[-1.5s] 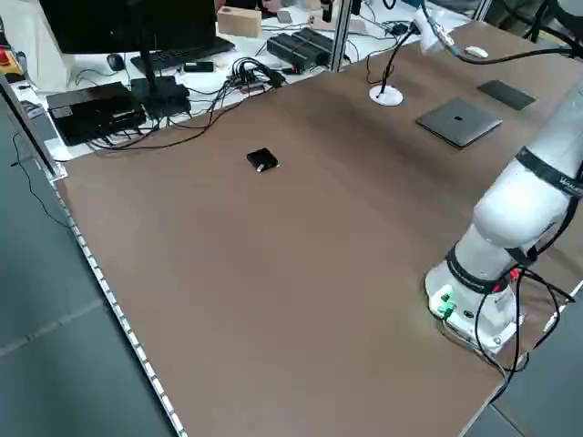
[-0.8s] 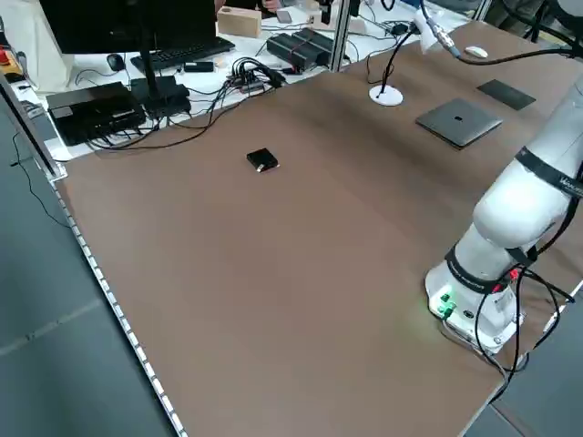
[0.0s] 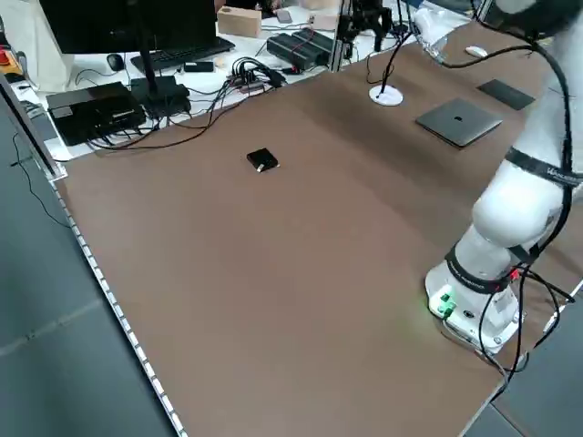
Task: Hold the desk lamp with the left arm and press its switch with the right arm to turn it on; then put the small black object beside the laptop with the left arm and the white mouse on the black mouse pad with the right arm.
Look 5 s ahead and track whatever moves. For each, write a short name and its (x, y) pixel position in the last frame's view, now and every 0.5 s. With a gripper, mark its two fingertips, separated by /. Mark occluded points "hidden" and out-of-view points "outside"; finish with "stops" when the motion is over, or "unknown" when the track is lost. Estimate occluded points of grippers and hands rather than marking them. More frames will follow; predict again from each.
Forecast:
left gripper: (348, 57)/(378, 51) (357, 71)/(386, 65) (367, 84)/(394, 79) (375, 95)/(401, 91) (375, 97)/(401, 93) stops
right gripper: outside outside outside outside outside (386, 70)/(392, 72) (387, 75)/(391, 76) (388, 78)/(391, 80) (389, 81)/(392, 83) (389, 84)/(393, 86) (389, 87)/(393, 88)

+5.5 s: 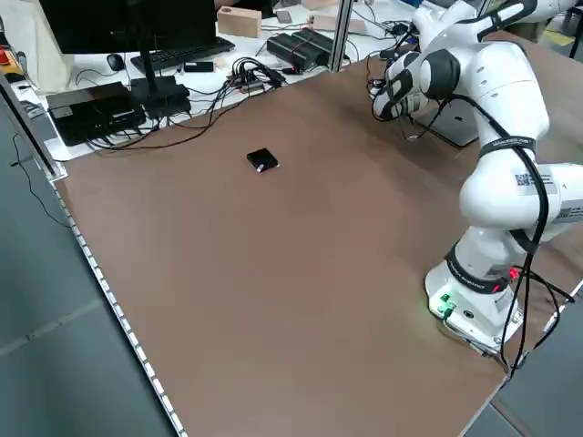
left gripper: (378, 98)/(399, 95) (378, 98)/(399, 95) (378, 98)/(399, 95) (378, 98)/(399, 95) (377, 98)/(399, 95) (374, 98)/(399, 93) (365, 96)/(391, 90) (357, 94)/(382, 86) (328, 96)/(352, 86) (297, 114)/(320, 103) (268, 142)/(293, 131)
right gripper: (390, 90)/(394, 91) (390, 90)/(394, 91) (390, 91)/(394, 92) (390, 88)/(394, 89) (394, 77)/(398, 78) (404, 59)/(408, 61) outside outside outside outside outside

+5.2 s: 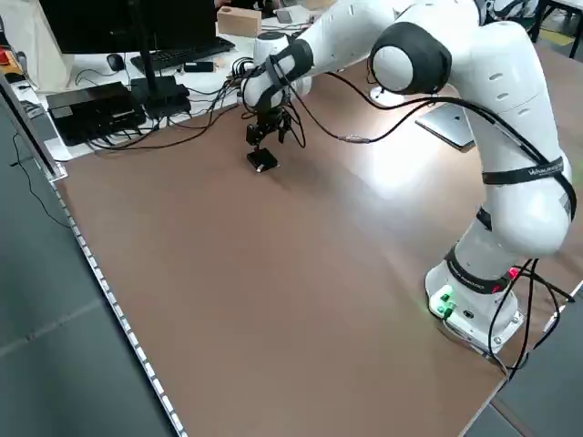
small black box: (262, 160) (262, 160) (262, 160) (268, 158) (299, 147) (329, 135) (362, 127) (399, 125) (413, 134) (416, 139) (416, 141)
left gripper: (257, 153)/(281, 142) (256, 158)/(279, 147) (256, 162)/(276, 152) (261, 163)/(280, 154) (291, 152)/(308, 143) (322, 140)/(336, 133) (355, 131)/(368, 125) (394, 127)/(405, 122) (407, 136)/(419, 133) (409, 140)/(422, 140) (403, 137)/(417, 131)

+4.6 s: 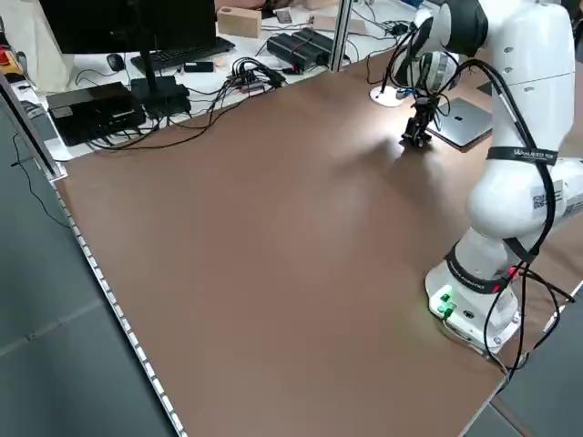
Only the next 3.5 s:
left gripper: (409, 141)/(423, 141) (401, 136)/(416, 128) (378, 111)/(396, 102) (351, 81)/(373, 72) (330, 54)/(355, 45) (332, 39)/(358, 31) (335, 25)/(361, 17) (336, 16)/(363, 8)

